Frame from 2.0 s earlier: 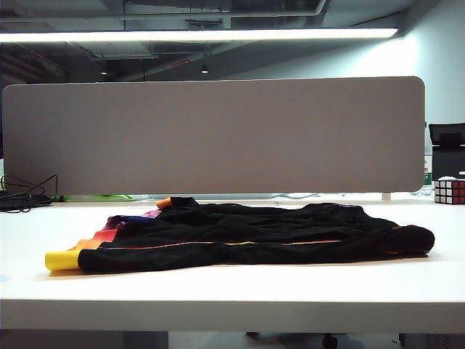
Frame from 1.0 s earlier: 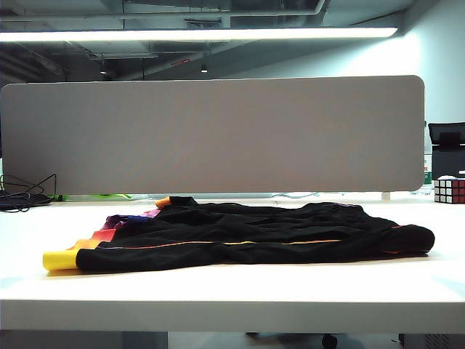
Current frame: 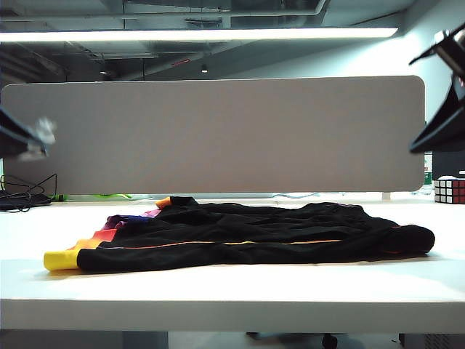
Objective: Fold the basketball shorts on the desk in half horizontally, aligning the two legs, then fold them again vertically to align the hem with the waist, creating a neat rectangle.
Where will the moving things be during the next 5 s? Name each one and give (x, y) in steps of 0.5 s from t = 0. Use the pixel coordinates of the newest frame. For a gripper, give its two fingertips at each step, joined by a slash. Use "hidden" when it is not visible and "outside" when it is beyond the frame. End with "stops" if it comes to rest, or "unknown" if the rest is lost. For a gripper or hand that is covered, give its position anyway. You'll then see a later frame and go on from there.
black basketball shorts with rainbow trim: (248, 233) (248, 233) (248, 233) (248, 233) (242, 233) (236, 234) (233, 232) (230, 213) (244, 180) (270, 184) (276, 201)
robot's left gripper: (46, 150)/(47, 149) (49, 222)/(66, 196) (25, 242)/(58, 213) (53, 270)/(89, 236) (91, 270)/(125, 238) (103, 263)/(104, 261) (111, 255)/(112, 254) (105, 163)/(106, 161) (80, 81)/(81, 79) (142, 102)/(143, 101) (175, 139)/(175, 138)
robot's right gripper: (420, 153)/(421, 153) (423, 186)/(442, 201) (439, 205)/outside (427, 226)/outside (393, 227)/(429, 260) (397, 245)/(400, 248) (399, 244)/(400, 245) (401, 176)/(402, 177) (418, 91)/(419, 92) (411, 111)/(412, 111) (406, 151)/(407, 152)

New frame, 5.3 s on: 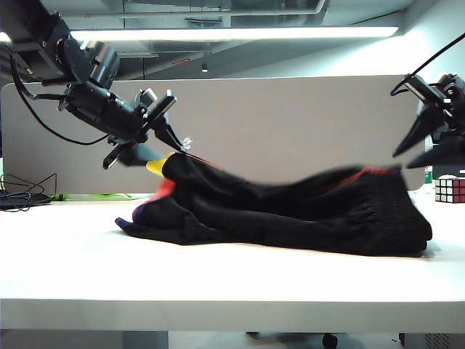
black basketball shorts with rainbow trim: (280, 212) (282, 220) (282, 222) (271, 221) (257, 220) (273, 218) (306, 203) (272, 203) (241, 207) (225, 214) (222, 217)
robot's left gripper: (172, 165)/(187, 151) (159, 164)/(183, 142) (134, 153)/(162, 130) (128, 158)/(156, 136) (124, 158)/(152, 136) (124, 160)/(151, 138) (128, 147)/(152, 124) (129, 143)/(152, 120) (129, 144)/(152, 121) (127, 145)/(151, 123) (125, 140)/(148, 118)
robot's right gripper: (404, 158)/(420, 170) (422, 155)/(441, 172) (423, 176)/(464, 211) (407, 209)/(452, 251) (368, 220)/(399, 253) (381, 232)/(384, 235) (413, 127)/(416, 130) (314, 108)/(316, 110) (235, 149)/(237, 151) (218, 138)/(236, 158) (196, 103)/(210, 128)

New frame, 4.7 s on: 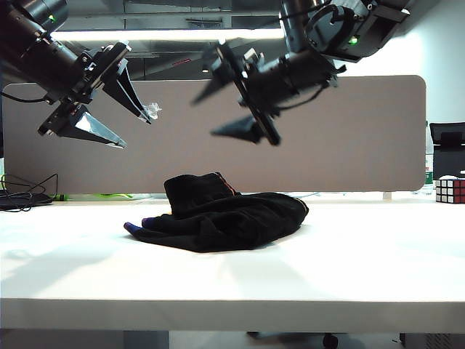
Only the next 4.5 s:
robot's left gripper: (127, 145)/(151, 123) (114, 99)/(127, 88) outside outside outside outside outside outside outside outside
robot's right gripper: (202, 112)/(222, 140) (205, 80)/(206, 81) (289, 19)/(289, 19) (400, 25)/(400, 26) (464, 71)/outside outside outside outside outside outside

